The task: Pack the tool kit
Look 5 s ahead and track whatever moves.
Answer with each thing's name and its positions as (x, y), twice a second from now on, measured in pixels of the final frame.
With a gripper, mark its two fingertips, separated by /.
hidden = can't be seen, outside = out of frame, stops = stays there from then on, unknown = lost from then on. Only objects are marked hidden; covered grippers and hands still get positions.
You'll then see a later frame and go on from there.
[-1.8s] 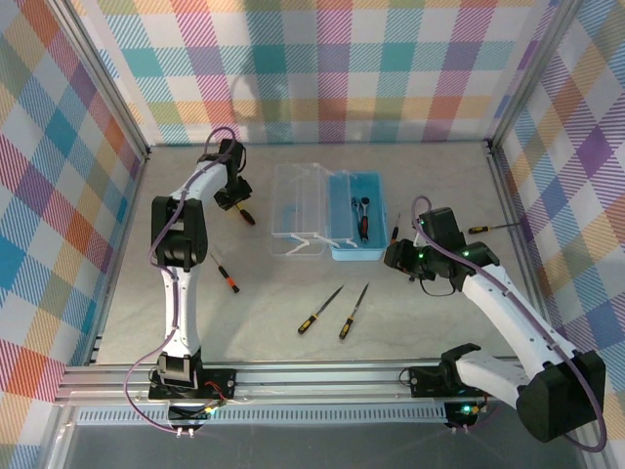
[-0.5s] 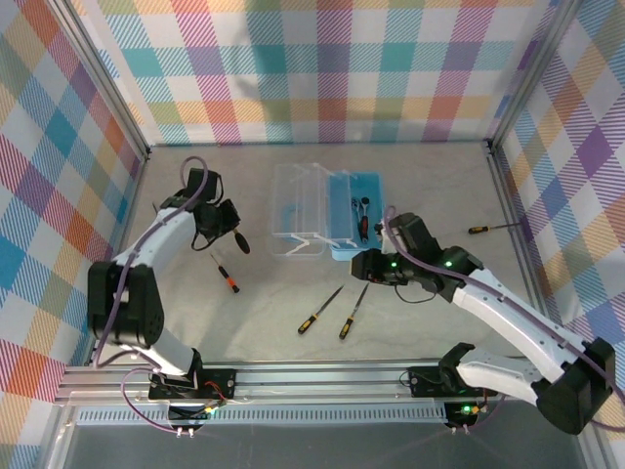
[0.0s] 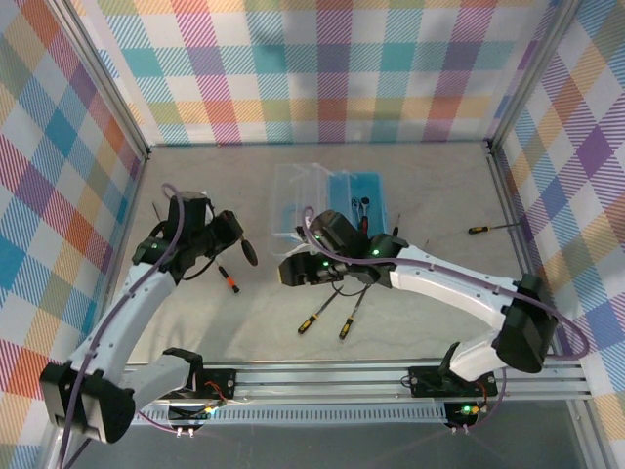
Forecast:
ratchet wrench with dark handle: (240, 239) (243, 245) (248, 245) (252, 245) (347, 205) (376, 210) (358, 217) (350, 225) stops
robot's left gripper: (239, 228)/(239, 228) (241, 238)/(241, 238) (242, 238)/(242, 238) (229, 239)/(252, 222) (216, 240)/(242, 225) (218, 243)/(245, 227) (218, 245)/(246, 230) (220, 246)/(247, 231) (220, 248)/(247, 233) (210, 258)/(236, 242) (218, 261)/(242, 244)
robot's right gripper: (283, 274)/(300, 272) (245, 270)/(261, 267) (248, 267)/(252, 267) (255, 264)/(259, 263) (341, 225)/(345, 226) (375, 225)/(379, 226) (358, 226)/(361, 227) (350, 224)/(359, 227) (358, 209)/(367, 212) (413, 221)/(434, 229) (463, 219)/(482, 233)

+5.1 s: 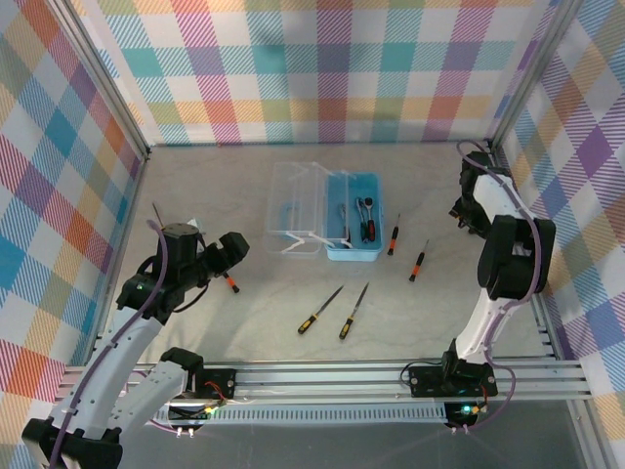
file with black-yellow handle: (493, 228) (492, 227) (491, 226) (475, 230) (431, 224) (369, 203) (322, 201) (319, 204) (319, 206) stops
robot's left gripper: (220, 261)/(244, 244) (227, 257)/(250, 241) (228, 257)/(251, 241) (224, 254)/(247, 238) (217, 268)/(240, 252) (219, 277)/(242, 258) (216, 279)/(239, 260) (216, 279)/(240, 260) (217, 278)/(240, 260) (220, 278)/(242, 260) (236, 292)/(257, 276)
robot's right gripper: (465, 220)/(483, 233) (474, 222)/(489, 234) (472, 224)/(478, 230) (460, 243)/(463, 246) (434, 241)/(436, 243) (364, 218)/(367, 219) (324, 219)/(326, 220) (318, 221)/(324, 222) (316, 220)/(323, 222) (336, 206)/(346, 209) (372, 293)/(386, 297)

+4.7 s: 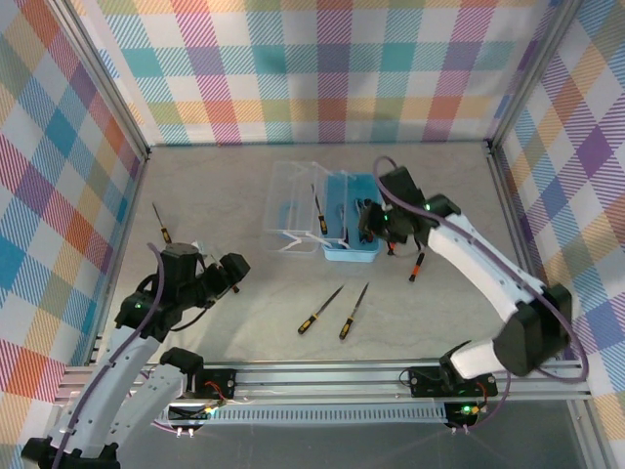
file with black-yellow handle: (355, 311) (355, 311) (355, 311) (355, 312) (358, 312) (367, 300) (354, 256) (330, 204) (323, 204) (317, 211) (316, 211)
robot's left gripper: (226, 285)/(247, 266) (243, 293)/(264, 278) (240, 298)/(262, 283) (240, 299)/(262, 284) (241, 296)/(263, 281) (240, 295)/(263, 279) (233, 288)/(258, 273) (225, 290)/(251, 274) stops
robot's right gripper: (363, 225)/(376, 230) (364, 311)/(379, 314) (340, 311)/(357, 315) (346, 323)/(355, 325) (351, 324)/(355, 325) (363, 314)/(367, 315) (354, 266)/(357, 266) (328, 214)/(331, 214) (330, 210)/(332, 210) (320, 218)/(322, 218) (319, 219)/(327, 220)

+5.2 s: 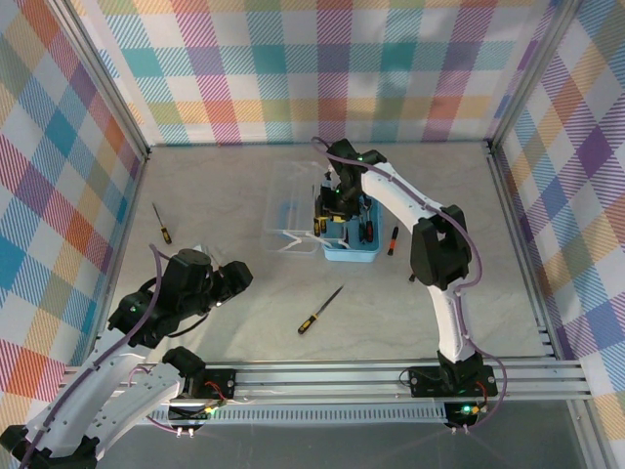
file with black-yellow handle: (320, 310) (320, 310) (320, 310) hidden hidden (338, 297) (342, 295) (348, 291) (341, 247) (332, 202) (335, 210)
robot's left gripper: (221, 290)/(247, 274) (231, 289)/(255, 277) (274, 307)/(298, 311) (296, 323)/(313, 331) (305, 325)/(310, 328) (319, 326)/(322, 328) (333, 316)/(336, 317) (338, 313)/(341, 315) (300, 288)/(333, 299) (192, 284)/(228, 278) (179, 291)/(215, 284)
robot's right gripper: (319, 218)/(330, 220) (338, 210)/(353, 213) (374, 274)/(388, 279) (381, 284)/(395, 289) (382, 283)/(397, 288) (375, 286)/(390, 292) (354, 280)/(366, 287) (348, 276)/(350, 277) (347, 236)/(348, 236) (331, 186)/(332, 186) (334, 198)/(335, 198)

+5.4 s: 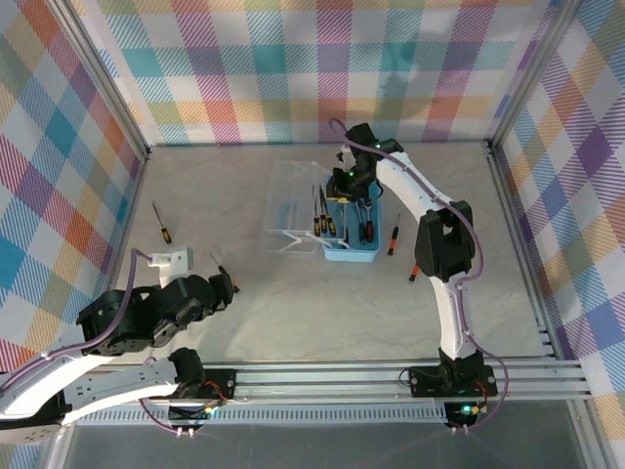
file with black-yellow handle: (162, 223) (162, 223) hidden (162, 223) (162, 223) (162, 223) (164, 220) (170, 225) (202, 230) (241, 233) (280, 237)
robot's left gripper: (184, 286)/(224, 280) (172, 270)/(212, 260) (157, 245)/(188, 225) (145, 246)/(168, 227) (155, 243)/(172, 230) (159, 241)/(176, 229) (166, 238)/(175, 231) (173, 238)/(176, 236) (181, 224)/(184, 223) (228, 241)/(231, 240) (283, 257)/(285, 257)
robot's right gripper: (330, 197)/(336, 199) (343, 178)/(351, 181) (352, 236)/(364, 238) (357, 261)/(374, 263) (359, 265)/(377, 267) (360, 264)/(378, 266) (362, 266)/(379, 268) (364, 267)/(381, 269) (362, 268)/(377, 270) (342, 258)/(357, 261) (302, 234)/(319, 238)

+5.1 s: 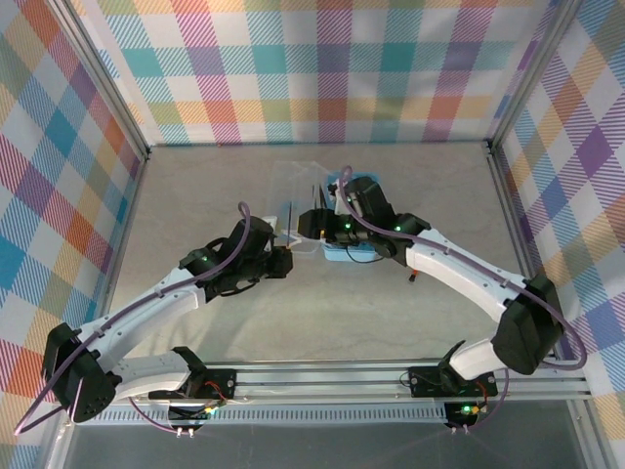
file with black-yellow handle: (288, 237) (293, 240) (297, 231) (321, 194) (341, 206) (338, 211) stops
robot's left gripper: (287, 260)/(290, 260) (291, 264)/(294, 264) (286, 265)/(297, 266) (218, 258)/(256, 256) (199, 274)/(238, 268) (200, 276)/(238, 269) (204, 276)/(242, 269) (196, 272)/(233, 263) (212, 276)/(244, 269) (224, 285)/(244, 277) (223, 283)/(235, 277)
robot's right gripper: (298, 227)/(314, 231) (289, 225)/(298, 228) (291, 226)/(291, 227) (325, 171)/(326, 171) (338, 193)/(339, 193) (336, 199)/(337, 199) (333, 198)/(341, 199) (358, 200)/(377, 203) (392, 269)/(411, 275) (402, 287)/(419, 295) (402, 288)/(420, 297)

